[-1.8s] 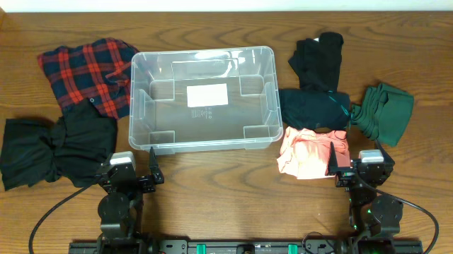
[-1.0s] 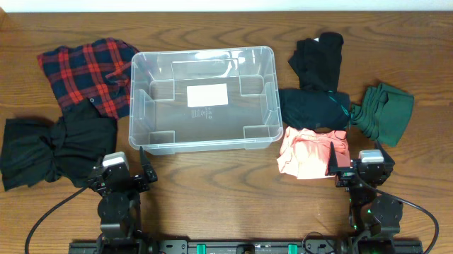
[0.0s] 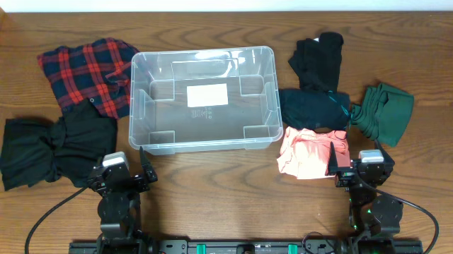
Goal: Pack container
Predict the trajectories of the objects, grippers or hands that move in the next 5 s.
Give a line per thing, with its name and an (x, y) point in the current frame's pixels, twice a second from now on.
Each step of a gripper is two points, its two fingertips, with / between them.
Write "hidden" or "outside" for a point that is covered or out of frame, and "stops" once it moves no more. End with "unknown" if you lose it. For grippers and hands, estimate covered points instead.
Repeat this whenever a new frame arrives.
robot's left gripper: (102, 158)/(140, 149) (102, 158)/(140, 149) (102, 158)/(140, 149) (102, 158)/(140, 149) (102, 158)/(140, 149) (102, 158)/(140, 149) (102, 158)/(139, 149) (102, 158)/(139, 149) (102, 158)/(139, 149) (115, 152)/(152, 148) (126, 150)/(161, 146)
robot's right gripper: (333, 143)/(373, 140) (333, 143)/(373, 140) (333, 143)/(373, 140) (333, 143)/(373, 140) (307, 152)/(339, 139) (317, 120)/(352, 116) (307, 99)/(339, 100) (308, 98)/(340, 99) (318, 94)/(352, 98) stops

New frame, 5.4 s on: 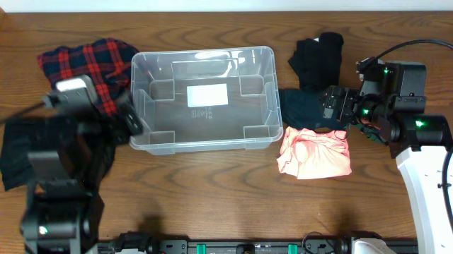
large black bundled garment: (61, 147) (61, 147) (61, 147) (61, 147) (61, 147) (61, 147) (61, 147) (62, 147) (67, 146) (49, 143) (96, 103)
robot's left gripper: (80, 101)/(127, 92) (3, 134)/(34, 102) (2, 190)/(8, 154) (31, 190)/(35, 159) (34, 186)/(39, 156) outside/(2, 166) outside outside/(12, 155) (22, 153)/(25, 147) (17, 147)/(17, 145) (49, 67)/(50, 66)

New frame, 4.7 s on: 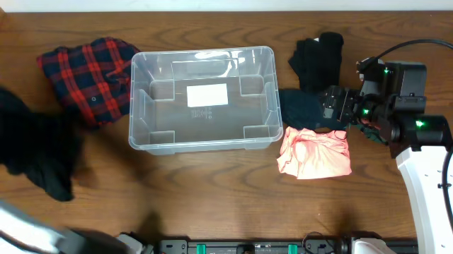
clear plastic bin: (205, 100) (205, 100) (205, 100) (210, 108) (212, 110) (214, 127) (216, 135) (215, 132) (212, 122) (209, 112) (207, 106)
large black bundled garment: (34, 141) (138, 78) (201, 85) (237, 88) (239, 94) (229, 127) (222, 143) (218, 142) (214, 131) (211, 120) (208, 113)
robot's left gripper: outside (90, 57)/(91, 57) (186, 54)/(187, 53) (226, 54)/(227, 53) (226, 69)/(227, 68) (197, 100)/(200, 99) (171, 124)/(195, 116) (206, 114)/(228, 117) (229, 153)/(244, 164) (230, 128)/(245, 140) (216, 120)/(234, 133)

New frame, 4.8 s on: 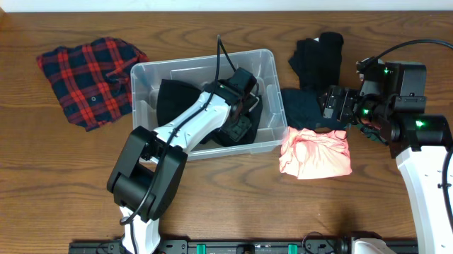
clear plastic bin: (207, 106) (205, 107) (204, 109) (204, 109) (204, 109) (204, 109) (204, 109) (204, 109) (204, 109) (202, 108) (189, 108)
large black bundled garment: (209, 113) (207, 113) (206, 114) (206, 114) (206, 114) (206, 114) (206, 114) (206, 114) (206, 114) (204, 114) (194, 114)
red and navy plaid shirt: (92, 81) (92, 81) (92, 81) (92, 81) (93, 81) (96, 83) (131, 72) (169, 76) (201, 99) (197, 108) (183, 109)
robot's left gripper: (223, 120)/(239, 133) (173, 88)/(208, 95) (36, 108)/(68, 84) (49, 114)/(66, 93) (68, 99)/(83, 84) (81, 93)/(81, 92) (60, 58)/(61, 58) (172, 89)/(174, 89) (194, 101)/(196, 101) (186, 112)/(188, 112) (158, 120)/(169, 118)

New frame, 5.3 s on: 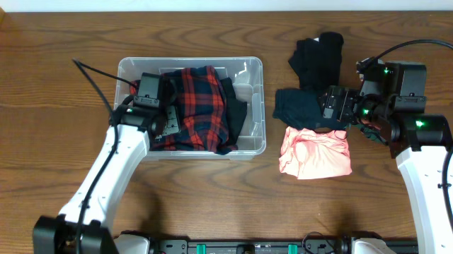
clear plastic bin: (189, 108) (189, 108) (189, 107) (190, 104) (190, 103) (190, 104) (190, 104) (191, 106) (196, 111) stops
red and navy plaid shirt: (183, 109) (184, 109) (182, 107) (183, 103) (183, 102) (182, 101) (184, 103) (187, 106) (190, 112) stops
robot's left gripper: (150, 123)/(172, 119) (164, 115)/(186, 112) (178, 131)/(198, 129) (177, 129)/(197, 127) (194, 107)/(215, 110) (216, 134)/(234, 138) (206, 104)/(232, 110) (153, 95)/(180, 96) (158, 109)/(184, 108) (137, 90)/(173, 88) (84, 136)/(130, 125)
robot's right gripper: (319, 96)/(353, 100) (319, 96)/(353, 100) (319, 96)/(353, 100) (319, 96)/(353, 100) (319, 96)/(353, 100) (319, 96)/(353, 100) (319, 96)/(353, 100) (319, 96)/(353, 100) (319, 96)/(353, 100) (319, 96)/(352, 100) (345, 84)/(377, 99)

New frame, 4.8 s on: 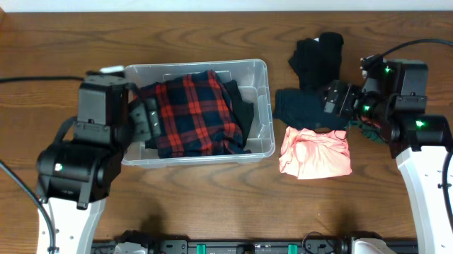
green folded garment: (384, 114) (384, 114) (384, 114) (381, 112) (376, 109) (333, 71) (282, 77) (230, 97) (238, 98) (242, 99) (242, 99)
robot's left gripper: (106, 114)/(148, 108) (79, 141)/(125, 129) stops
robot's right gripper: (322, 90)/(351, 97) (402, 89)/(426, 115) (393, 109)/(409, 134) (388, 109)/(399, 126) (387, 118)/(387, 118) (354, 63)/(354, 63) (239, 78)/(239, 78) (244, 94)/(244, 94) (239, 80)/(260, 76) (310, 49)/(338, 55) (337, 58)/(354, 74)

